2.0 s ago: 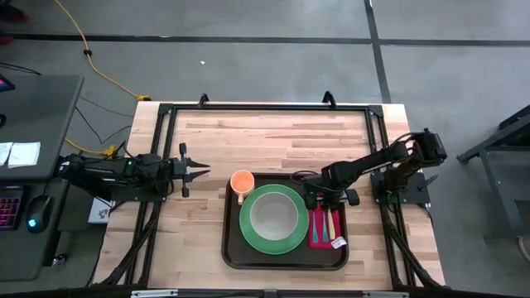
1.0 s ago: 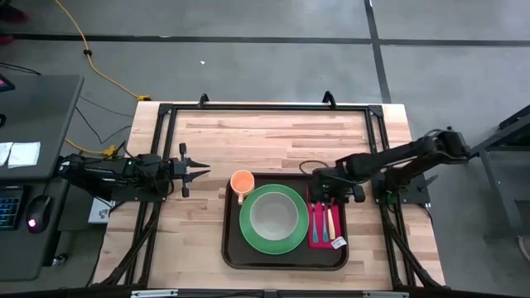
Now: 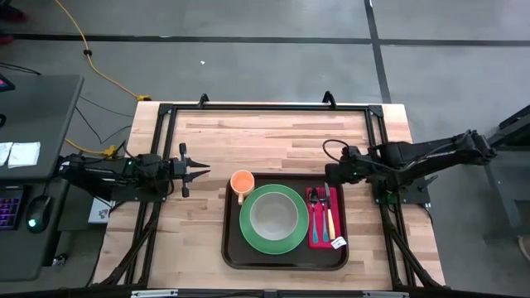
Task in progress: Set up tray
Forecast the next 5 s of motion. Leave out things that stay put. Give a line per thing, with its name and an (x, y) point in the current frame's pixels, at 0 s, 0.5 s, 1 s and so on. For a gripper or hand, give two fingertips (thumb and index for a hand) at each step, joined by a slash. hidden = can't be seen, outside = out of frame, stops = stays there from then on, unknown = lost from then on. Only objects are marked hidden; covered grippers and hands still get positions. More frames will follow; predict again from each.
robot's right gripper: (331, 179)/(336, 179) (332, 173)/(336, 171) (332, 161)/(335, 158) (341, 157)/(343, 153) (355, 154)/(357, 150) (364, 151)/(365, 148) (366, 150)/(367, 146) (359, 155)/(360, 152) (346, 164)/(347, 161) (338, 173)/(338, 169) (334, 175)/(334, 172)

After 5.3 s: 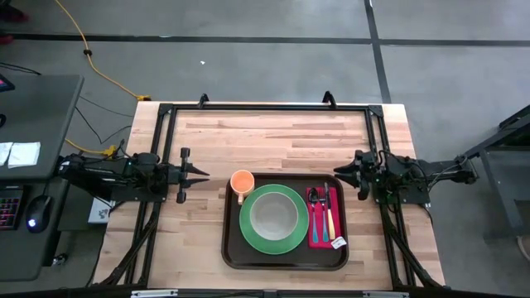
human hand: outside outside outside outside outside (2, 234)/(17, 225) (11, 229)/(26, 213) (18, 225)/(32, 205) stops

